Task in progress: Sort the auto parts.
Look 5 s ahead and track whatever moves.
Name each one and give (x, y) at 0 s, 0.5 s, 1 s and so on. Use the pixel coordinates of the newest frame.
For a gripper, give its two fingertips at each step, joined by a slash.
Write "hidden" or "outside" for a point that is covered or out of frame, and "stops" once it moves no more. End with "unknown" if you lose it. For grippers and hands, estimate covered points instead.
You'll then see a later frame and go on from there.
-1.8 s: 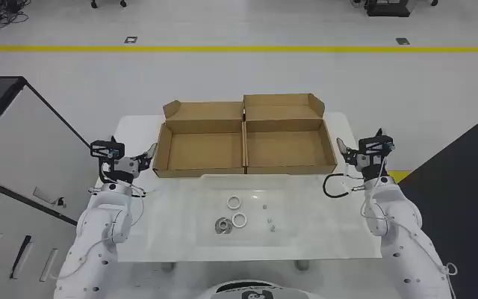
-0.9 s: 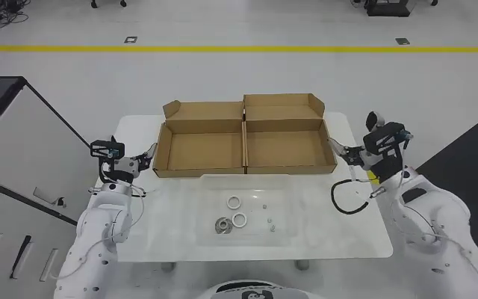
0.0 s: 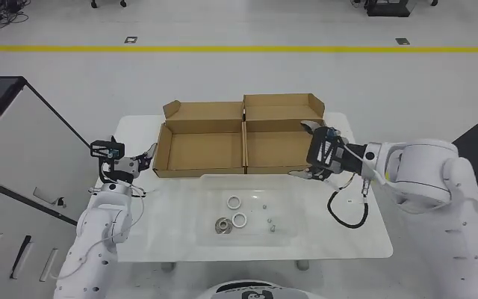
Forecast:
robot's right gripper: (288, 177)/(304, 123) (276, 196)/(280, 142) (280, 222)/(277, 171) (284, 230)/(275, 182) (283, 233)/(272, 186) (282, 231)/(271, 184) (280, 234)/(269, 187) (278, 237)/(268, 190) (273, 234)/(266, 198) (273, 234)/(269, 209) (275, 236)/(272, 214)

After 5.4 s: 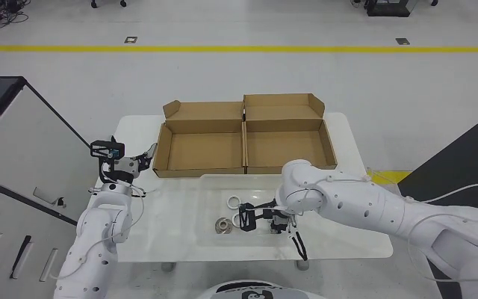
small white bolt: hidden hidden (272, 228) (271, 222) (274, 215) (268, 202) (267, 188) (263, 172) (263, 163) (313, 129) (345, 103)
robot's right gripper: (275, 237)/(271, 214) (273, 235)/(271, 213) (273, 232)/(271, 216) (271, 219)/(271, 218) (274, 213)/(274, 212) (272, 208)/(272, 208) (269, 180)/(269, 180) (261, 169)/(260, 168) (261, 159)/(260, 159) (295, 125)/(294, 125) (350, 90)/(348, 90)

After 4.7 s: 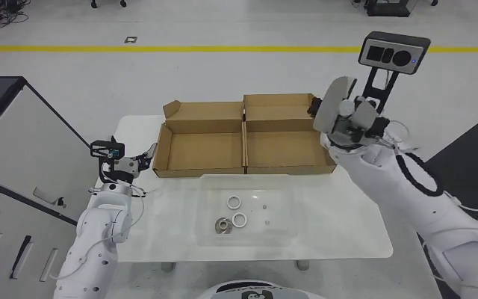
small white bolt: (347, 108) (344, 99) (341, 89) (337, 83) (329, 91) (320, 98) (308, 99) (297, 104) (288, 117) (294, 114) (305, 121)
robot's right gripper: (336, 104)/(335, 103) (306, 97)/(304, 97) (272, 108)/(272, 108) (322, 84)/(320, 83) (274, 108)/(273, 107) (323, 93)/(322, 93) (325, 93)/(323, 93) (284, 103)/(283, 102) (290, 115)/(290, 115) (296, 112)/(296, 111) (307, 119)/(307, 119)

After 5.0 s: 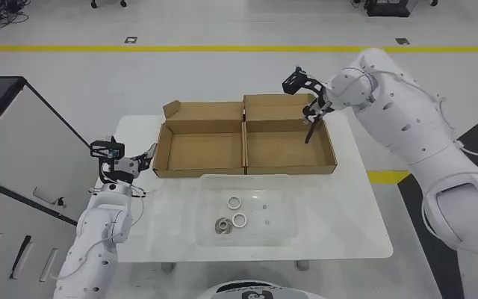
small white bolt: (305, 121) hidden hidden hidden (309, 155) (309, 155) (309, 155) hidden hidden hidden hidden
robot's right gripper: (307, 119)/(307, 119) (310, 134)/(311, 134) (312, 145)/(312, 145) (313, 151)/(314, 151) (312, 153)/(312, 153) (303, 157)/(318, 152) (284, 148)/(317, 135) (281, 157)/(306, 132) (278, 191)/(292, 151) (278, 196)/(290, 156) (273, 222)/(275, 175)

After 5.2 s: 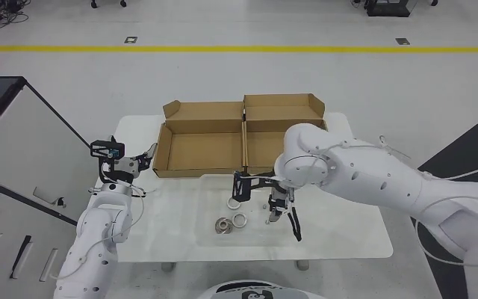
small silver nut: (267, 222) hidden hidden hidden hidden hidden hidden hidden hidden (257, 195) (266, 181)
robot's right gripper: (273, 225)/(274, 178) (271, 228)/(272, 188) (270, 225)/(270, 203) (270, 230)/(270, 210) (268, 231)/(269, 212) (268, 230)/(269, 212) (269, 227)/(270, 216) (263, 219)/(263, 219) (262, 215)/(262, 214) (262, 188)/(263, 188) (267, 180)/(267, 180)

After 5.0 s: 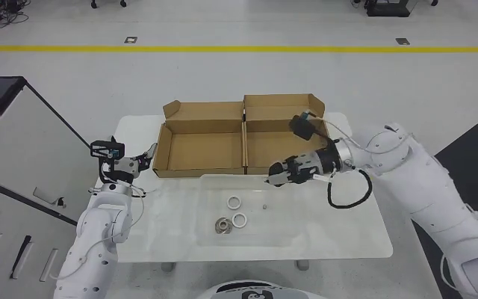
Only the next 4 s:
small silver nut: (266, 181) (256, 179) (293, 154) (341, 124) (282, 136) (298, 120) (324, 104) (302, 110) (327, 104)
robot's right gripper: (267, 180)/(267, 180) (255, 177)/(254, 177) (259, 172)/(258, 172) (330, 131)/(329, 131) (263, 144)/(262, 143) (295, 126)/(294, 125) (318, 111)/(317, 111) (268, 128)/(267, 128) (333, 109)/(331, 109)

